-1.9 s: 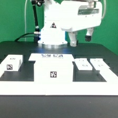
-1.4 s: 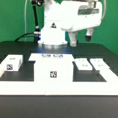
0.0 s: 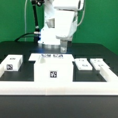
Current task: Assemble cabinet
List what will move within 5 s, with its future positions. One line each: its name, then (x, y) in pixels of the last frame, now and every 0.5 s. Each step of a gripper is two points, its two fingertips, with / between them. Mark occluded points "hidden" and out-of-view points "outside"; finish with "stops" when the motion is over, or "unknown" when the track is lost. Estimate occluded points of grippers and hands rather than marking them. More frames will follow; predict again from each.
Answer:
white cabinet body: (54, 68) (54, 68) (54, 68) (54, 68) (54, 68) (54, 68) (57, 67) (53, 66) (53, 68) (65, 72) (66, 73)
gripper: (64, 52)/(68, 46) (64, 54)/(63, 49) (63, 55)/(62, 49) (61, 57)/(61, 51) (61, 64)/(60, 56) (60, 67)/(60, 59) (60, 64)/(60, 62) (60, 63)/(60, 63) (60, 64)/(60, 64) (67, 69)/(67, 69) (72, 70)/(72, 69)

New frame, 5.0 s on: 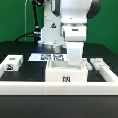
white cabinet body: (66, 73) (80, 74) (91, 74) stops
gripper: (72, 70)/(72, 69) (82, 71)/(82, 71) (93, 72)/(92, 71) (93, 73)/(92, 70) (94, 76)/(90, 67) (94, 74)/(89, 65) (94, 59)/(90, 53) (93, 58)/(91, 52) (98, 59)/(95, 53) (102, 60)/(98, 55) (103, 64)/(99, 58)

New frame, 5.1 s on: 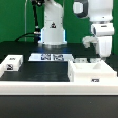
white cabinet door: (100, 64) (100, 64) (100, 64) (100, 63) (98, 60) (92, 56) (91, 56) (91, 56) (92, 56) (92, 57) (92, 58)
gripper: (103, 64)/(99, 58) (102, 65)/(98, 59) (100, 64)/(99, 62) (100, 63)/(99, 62) (98, 57)/(98, 57) (91, 54)/(91, 54) (90, 55)/(90, 54) (91, 54)/(91, 54) (91, 54)/(91, 54) (91, 55)/(91, 54) (92, 56)/(92, 56)

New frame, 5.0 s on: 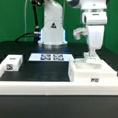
white cabinet door: (92, 58) (93, 60) (94, 61) (95, 63) (97, 66) stops
gripper: (92, 56)/(92, 56) (92, 56)/(92, 56) (93, 59)/(93, 59) (94, 61)/(94, 60) (96, 63)/(96, 63) (97, 64)/(96, 64) (97, 65)/(95, 63) (99, 68)/(94, 61) (99, 61)/(94, 55) (92, 54)/(90, 49) (91, 54)/(89, 49)

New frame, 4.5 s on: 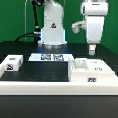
white cabinet door: (84, 64) (84, 64) (84, 64) (84, 64) (84, 64) (84, 64) (84, 64) (84, 64) (83, 60) (80, 56) (77, 54)
gripper: (92, 54)/(90, 49) (91, 54)/(89, 49) (86, 53)/(84, 48) (85, 54)/(83, 49) (84, 60)/(82, 55) (84, 64)/(82, 58) (83, 64)/(82, 61) (83, 62)/(82, 62) (82, 61)/(82, 60) (79, 51)/(79, 50) (77, 51)/(76, 51)

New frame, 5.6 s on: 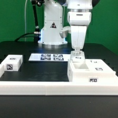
white cabinet door: (78, 57) (78, 57) (78, 57) (77, 56) (78, 56) (78, 56) (78, 56) (79, 57) (79, 58) (79, 59) (80, 61)
gripper: (77, 55)/(77, 54) (77, 55)/(77, 54) (77, 54)/(77, 54) (77, 54)/(77, 54) (77, 55)/(77, 54) (77, 53)/(77, 52) (77, 54)/(77, 54) (79, 55)/(79, 55) (78, 56)/(77, 55) (77, 57)/(77, 56) (78, 58)/(77, 57)

